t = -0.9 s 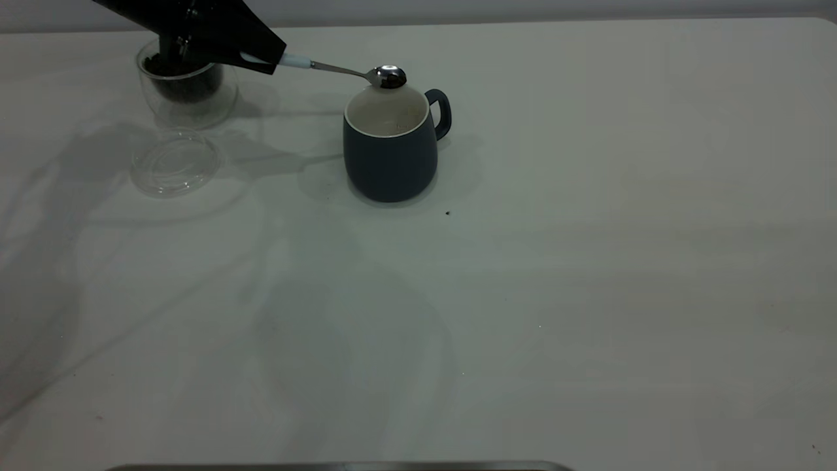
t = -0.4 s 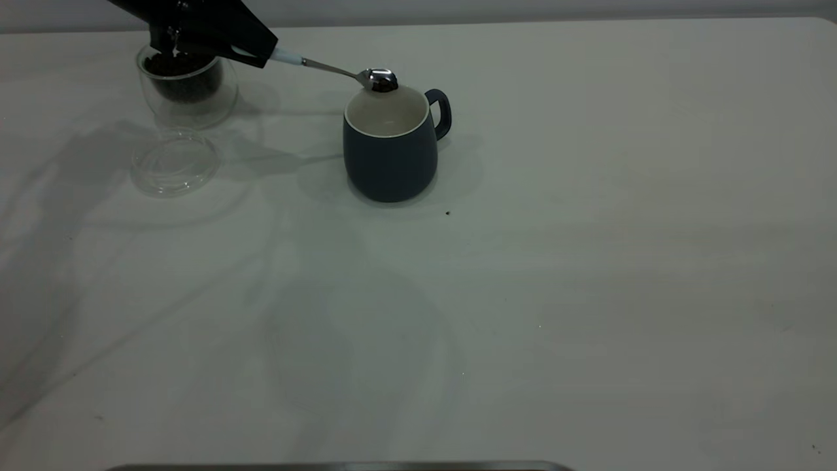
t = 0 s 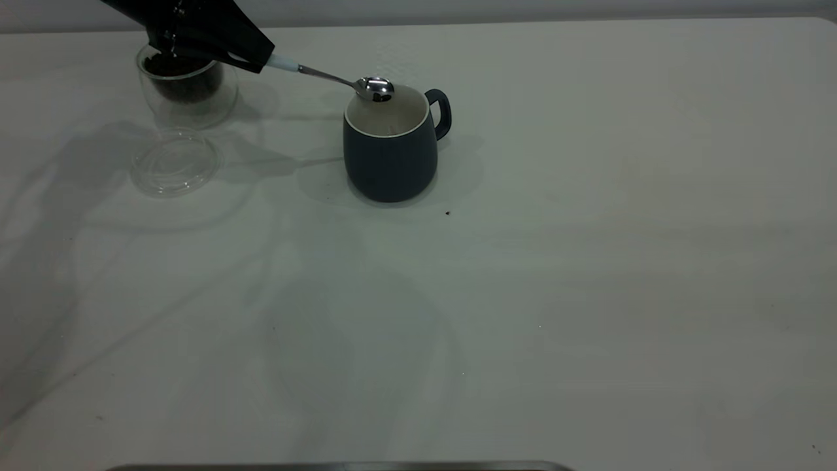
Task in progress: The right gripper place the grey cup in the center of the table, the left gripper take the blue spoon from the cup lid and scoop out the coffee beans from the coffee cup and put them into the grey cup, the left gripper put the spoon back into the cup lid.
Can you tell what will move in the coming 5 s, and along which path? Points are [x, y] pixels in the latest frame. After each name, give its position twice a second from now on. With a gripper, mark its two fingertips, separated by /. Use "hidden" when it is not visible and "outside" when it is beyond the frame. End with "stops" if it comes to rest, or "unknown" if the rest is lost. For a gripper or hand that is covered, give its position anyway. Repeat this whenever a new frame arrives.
metal spoon with light blue handle: [313, 73] [309, 57] [293, 35] hidden hidden [27, 47] [37, 123] [85, 136] [124, 162] [138, 158] [143, 150]
robot's left gripper: [286, 71]/[290, 65] [283, 58]/[286, 53] [265, 28]/[268, 24] outside outside outside outside [61, 147]/[65, 139] [83, 174]/[87, 166] [120, 181]/[123, 174] [122, 172]/[125, 164]

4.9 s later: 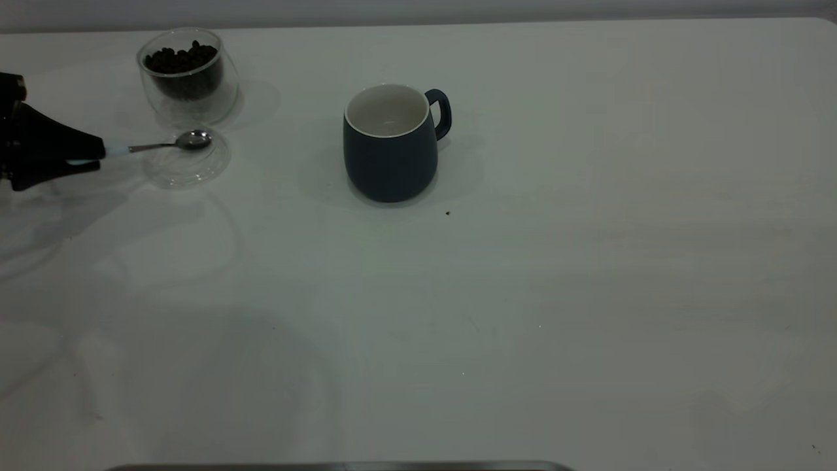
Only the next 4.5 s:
metal spoon with light blue handle: [140, 148] [157, 164] stops
robot's left gripper: [118, 169]/[121, 161] [139, 193]/[141, 184] [141, 198]/[144, 183] [127, 168]/[125, 136] [69, 140]/[62, 105] outside outside outside outside outside

